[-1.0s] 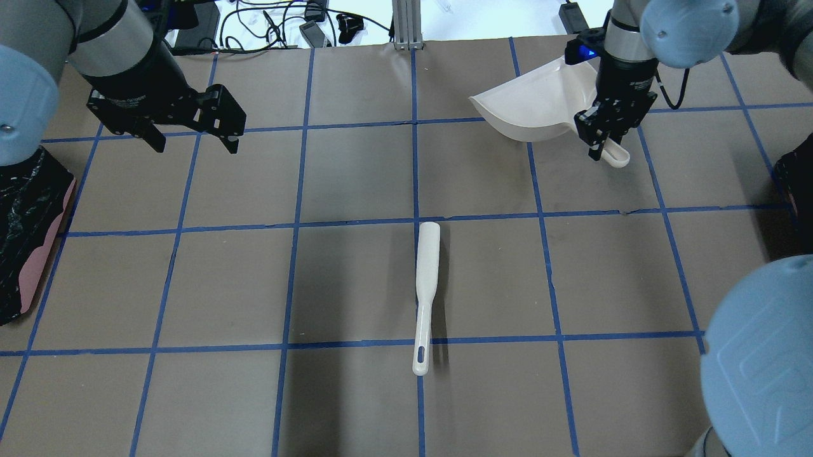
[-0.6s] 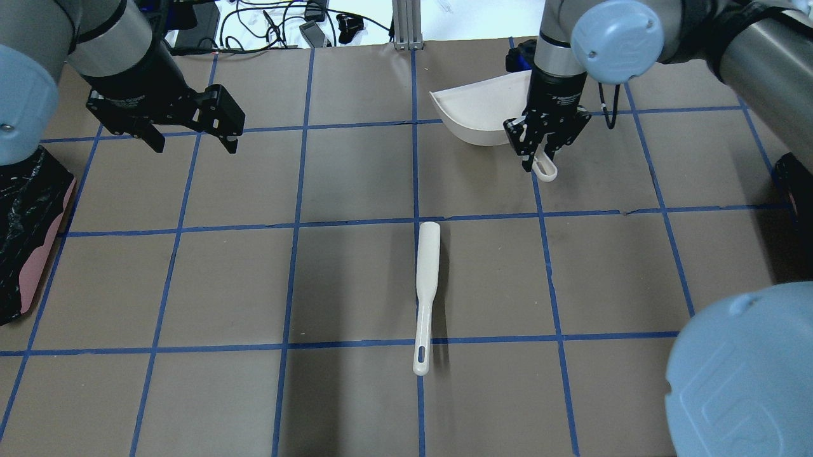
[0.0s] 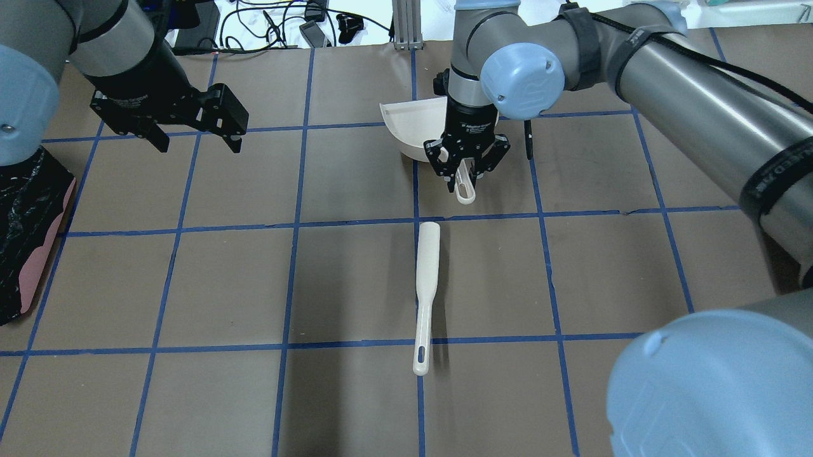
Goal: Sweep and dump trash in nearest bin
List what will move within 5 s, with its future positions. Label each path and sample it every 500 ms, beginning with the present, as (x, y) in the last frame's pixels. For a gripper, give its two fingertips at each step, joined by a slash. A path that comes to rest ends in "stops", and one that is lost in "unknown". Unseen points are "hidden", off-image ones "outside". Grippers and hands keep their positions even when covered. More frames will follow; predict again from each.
white dustpan: (440, 136) (426, 146) (414, 156) (417, 157) stops
robot's right gripper: (452, 191)/(469, 190) (424, 209)/(441, 208) (418, 212)/(435, 211) (420, 213)/(437, 212) (421, 213)/(437, 212) (420, 212)/(437, 212) (404, 199)/(450, 199) (410, 171)/(463, 173) (454, 142)/(523, 148) (481, 121)/(554, 130) (564, 93)/(636, 88)

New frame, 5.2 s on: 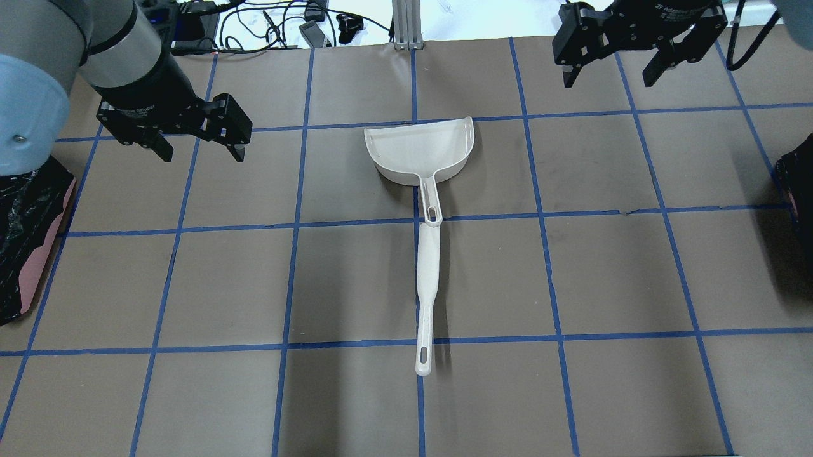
robot's left gripper: (172, 156)/(239, 156) (173, 156)/(239, 155) (167, 158)/(236, 154) (166, 170)/(237, 167) (170, 172)/(239, 169) stops

